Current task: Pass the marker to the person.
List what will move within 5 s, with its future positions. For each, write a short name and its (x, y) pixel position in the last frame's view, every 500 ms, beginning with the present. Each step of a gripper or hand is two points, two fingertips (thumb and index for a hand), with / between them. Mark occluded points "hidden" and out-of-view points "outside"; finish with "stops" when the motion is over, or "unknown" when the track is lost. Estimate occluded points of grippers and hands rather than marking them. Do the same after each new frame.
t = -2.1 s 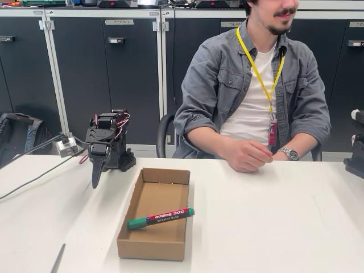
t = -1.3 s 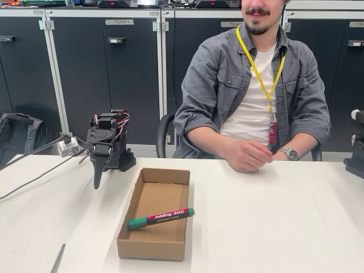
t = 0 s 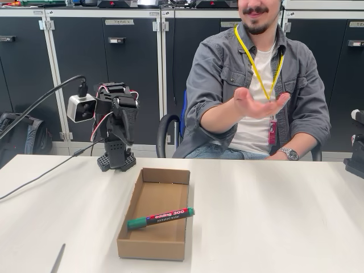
hand on the left: (239, 92)/(289, 95) (239, 93)/(299, 105) (239, 94)/(298, 111) (238, 98)/(296, 114) (237, 101)/(295, 117) (239, 101)/(296, 118) (241, 101)/(297, 118) (242, 100)/(298, 118) (242, 102)/(299, 121) stops
gripper: (135, 142)/(135, 142) (162, 156)/(162, 156) (168, 184)/(168, 184) (171, 194)/(171, 194) (172, 196)/(167, 197) (167, 205)/(160, 210) (167, 219)/(159, 224) (169, 220)/(161, 226) (179, 204)/(172, 209) (176, 202)/(169, 209) (170, 216)/(163, 223)

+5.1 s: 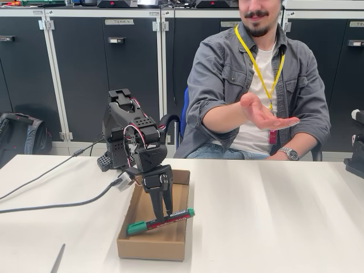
green-capped marker: (160, 222) (160, 221) (160, 222) (160, 223) (160, 225) (169, 212) (169, 135) (177, 84) (212, 66) (225, 87) (230, 106)
hand on the left: (242, 102)/(299, 122) (242, 103)/(299, 122) (241, 104)/(298, 123) (241, 105)/(298, 124) (241, 105)/(298, 123) (241, 104)/(297, 121) (235, 107)/(292, 124) (232, 109)/(289, 125) (224, 112)/(280, 127) (219, 116)/(276, 129) (215, 122)/(271, 132)
gripper: (171, 217)/(164, 224) (172, 219)/(165, 225) (171, 220)/(167, 223) (161, 226)/(154, 232) (159, 229)/(157, 231) (170, 217)/(169, 218) (172, 140)/(170, 138) (183, 89)/(183, 83) (220, 60)/(220, 54) (230, 97)/(231, 93) (234, 102)/(234, 98)

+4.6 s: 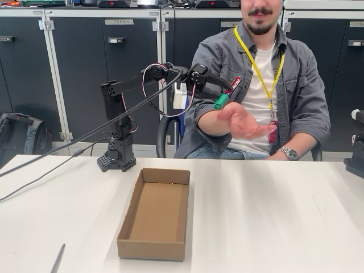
green-capped marker: (227, 93) (230, 109) (231, 116) (231, 115) (233, 120) (237, 129) (239, 129) (244, 131) (235, 132) (214, 142) (209, 155)
hand on the left: (218, 117)/(275, 129) (214, 123)/(270, 132) (214, 131)/(266, 132) (216, 140)/(263, 130) (217, 143)/(261, 127) (219, 145)/(262, 124) (223, 144)/(262, 124) (238, 136)/(255, 124) (235, 132)/(242, 131) (224, 142)/(221, 150) (225, 159)/(215, 165)
gripper: (232, 95)/(233, 91) (234, 109)/(235, 106) (237, 115)/(238, 112) (236, 117)/(238, 115) (235, 118)/(237, 116) (234, 121)/(243, 111) (233, 122)/(242, 112) (232, 120)/(240, 110) (227, 120)/(235, 109) (224, 122)/(232, 113) (221, 121)/(229, 111)

